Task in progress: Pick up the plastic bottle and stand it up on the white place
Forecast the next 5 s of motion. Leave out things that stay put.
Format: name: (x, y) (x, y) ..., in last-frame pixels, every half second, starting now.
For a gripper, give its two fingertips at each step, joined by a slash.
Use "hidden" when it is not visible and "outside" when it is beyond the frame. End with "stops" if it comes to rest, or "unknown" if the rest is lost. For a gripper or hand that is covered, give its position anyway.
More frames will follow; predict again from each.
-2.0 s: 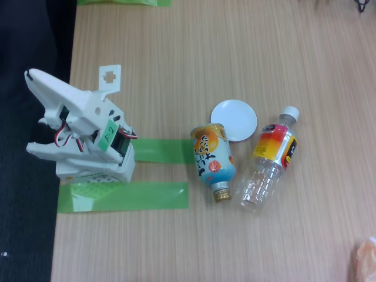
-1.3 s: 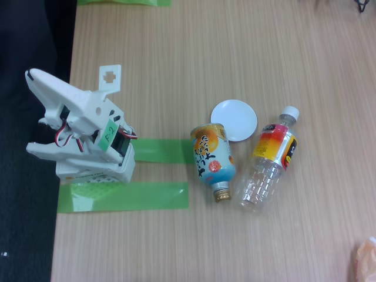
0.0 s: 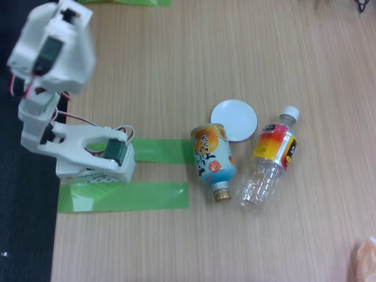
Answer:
gripper: (86, 17)/(72, 6) (257, 15)/outside outside outside (283, 70)/(310, 54) (278, 87)/(305, 76) (299, 88)/(326, 77) (316, 76)/(342, 62) (289, 99)/(315, 90) (287, 96)/(314, 91) (287, 94)/(314, 96)

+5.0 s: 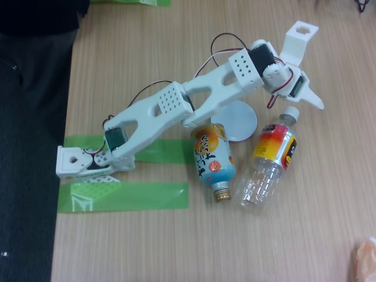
clear plastic bottle with colorful label: (270, 160) (270, 160) (270, 160) (273, 162) (268, 162) (264, 163) (268, 159) (277, 146) (280, 149) (265, 110) (232, 94)
blue and orange aluminum bottle can: (214, 159) (214, 159) (214, 159) (214, 159) (211, 159) (207, 160) (202, 160) (201, 160) (204, 160) (210, 160) (213, 160)
gripper: (287, 94)/(314, 96) (279, 104)/(304, 107) (275, 109)/(299, 113) (279, 118)/(304, 121) (278, 121)/(298, 123) (280, 124)/(292, 126) (282, 118)/(291, 119) (297, 90)/(307, 91) (315, 91)/(326, 92) (290, 29)/(299, 26) (246, 15)/(256, 12)

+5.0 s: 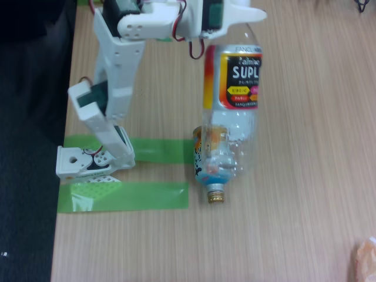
clear plastic bottle with colorful label: (232, 94) (224, 63) (233, 63) (242, 63) (234, 69) (247, 75) (248, 70) (249, 75) (249, 81) (248, 82) (246, 82)
gripper: (246, 15)/(256, 12) outside outside outside (247, 4)/(254, 11) (274, 13)/(281, 20) (276, 12)/(284, 18) (281, 13)/(289, 19) (280, 23)/(288, 29) (281, 31)/(288, 37) (277, 33)/(284, 40)

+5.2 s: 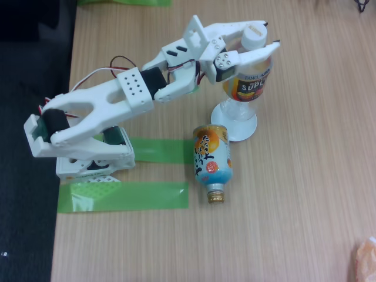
clear plastic bottle with colorful label: (245, 82) (245, 85) (244, 87) (244, 90) (243, 88) (241, 82) (244, 80) (245, 81) (247, 82) (246, 85) (244, 87)
gripper: (267, 24)/(274, 31) (266, 22)/(273, 29) (270, 33)/(277, 39) (270, 33)/(277, 39) (270, 36)/(277, 42) (261, 20)/(269, 26) (261, 19)/(268, 24) (265, 27)/(272, 32) (266, 25)/(274, 30) (265, 29)/(272, 34) (264, 32)/(271, 37)

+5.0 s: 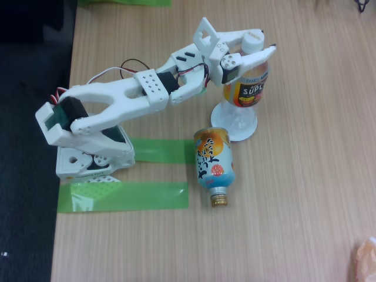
clear plastic bottle with colorful label: (244, 87) (242, 92) (242, 95) stops
gripper: (264, 32)/(271, 37) (264, 33)/(279, 43) (262, 34)/(287, 50) (258, 23)/(282, 39) (249, 35)/(253, 51) (215, 51)/(176, 20) (182, 60)/(152, 24) (145, 55)/(114, 31) (144, 69)/(109, 56) (61, 68)/(44, 67) (26, 73)/(23, 74)

